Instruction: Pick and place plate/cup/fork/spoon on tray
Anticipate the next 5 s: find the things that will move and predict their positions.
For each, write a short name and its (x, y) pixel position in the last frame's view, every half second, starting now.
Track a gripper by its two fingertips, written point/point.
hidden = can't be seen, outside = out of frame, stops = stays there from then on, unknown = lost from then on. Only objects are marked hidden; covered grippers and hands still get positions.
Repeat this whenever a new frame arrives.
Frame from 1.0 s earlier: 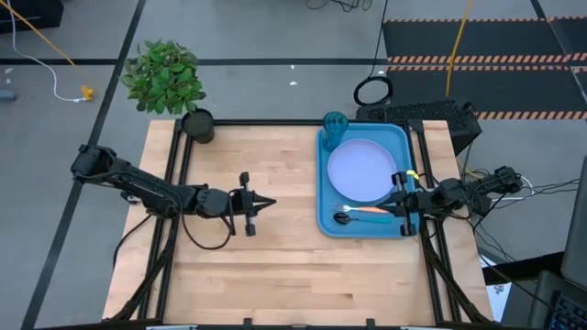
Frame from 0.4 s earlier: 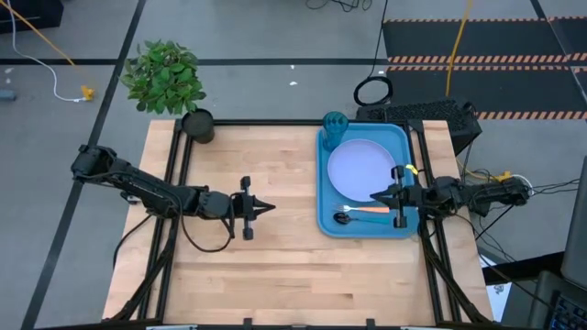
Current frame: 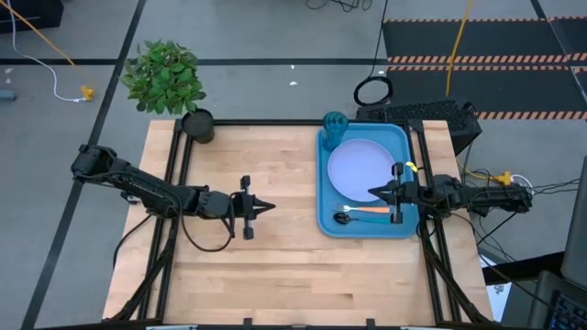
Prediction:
robot's left gripper: (276, 207)/(276, 207) (276, 206)/(276, 207) (266, 197)/(266, 197) (251, 201)/(251, 201) (244, 205)/(244, 205) (237, 194)/(237, 194) (234, 197)/(234, 198) (231, 189)/(231, 190) stops

